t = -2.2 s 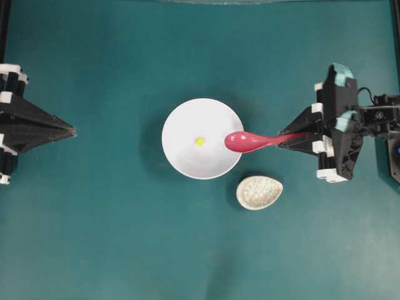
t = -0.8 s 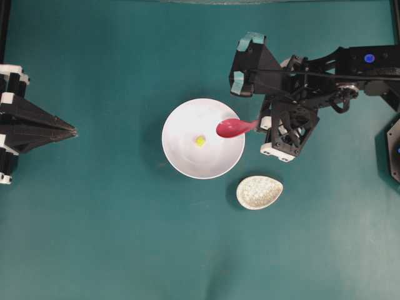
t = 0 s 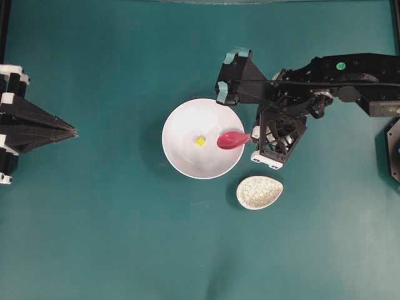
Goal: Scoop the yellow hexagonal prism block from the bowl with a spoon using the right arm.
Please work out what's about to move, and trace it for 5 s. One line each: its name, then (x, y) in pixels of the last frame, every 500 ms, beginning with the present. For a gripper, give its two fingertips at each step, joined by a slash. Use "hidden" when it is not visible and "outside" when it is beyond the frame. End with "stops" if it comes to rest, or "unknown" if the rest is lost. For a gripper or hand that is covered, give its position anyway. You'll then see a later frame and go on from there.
red spoon: (239, 137) (236, 140) (232, 141) (230, 142) (229, 144) (225, 142) (221, 141) (214, 139) (206, 137) (199, 134) (196, 134)
yellow hexagonal block: (200, 141) (200, 141) (200, 141) (200, 141) (200, 141) (200, 141) (199, 141) (192, 139) (185, 136) (178, 133) (174, 133)
robot's right gripper: (261, 146)/(266, 127) (259, 148)/(264, 129) (251, 147)/(257, 127) (250, 148)/(255, 129) (250, 150)/(255, 130) (245, 149)/(250, 130) (238, 148)/(243, 129) (228, 145)/(233, 126) (215, 141)/(220, 122) (213, 140)/(218, 121) (208, 139)/(214, 120)

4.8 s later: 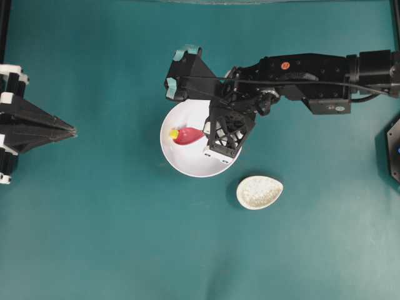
red spoon: (195, 135) (197, 133) (197, 132) (199, 131) (199, 133) (198, 136) (198, 138) (198, 141) (203, 140) (209, 134) (216, 121)
yellow hexagonal block: (174, 134) (174, 131) (174, 129) (176, 130) (177, 131) (176, 134) (174, 136) (178, 139) (183, 136) (187, 133) (195, 119)
robot's right gripper: (208, 139)/(213, 120) (210, 138)/(216, 120) (211, 137)/(217, 119) (212, 137)/(217, 119) (213, 141)/(219, 122) (214, 145)/(219, 126) (213, 148)/(217, 130) (214, 152)/(218, 133) (222, 150)/(225, 130) (230, 146)/(232, 124) (240, 132)/(242, 108)

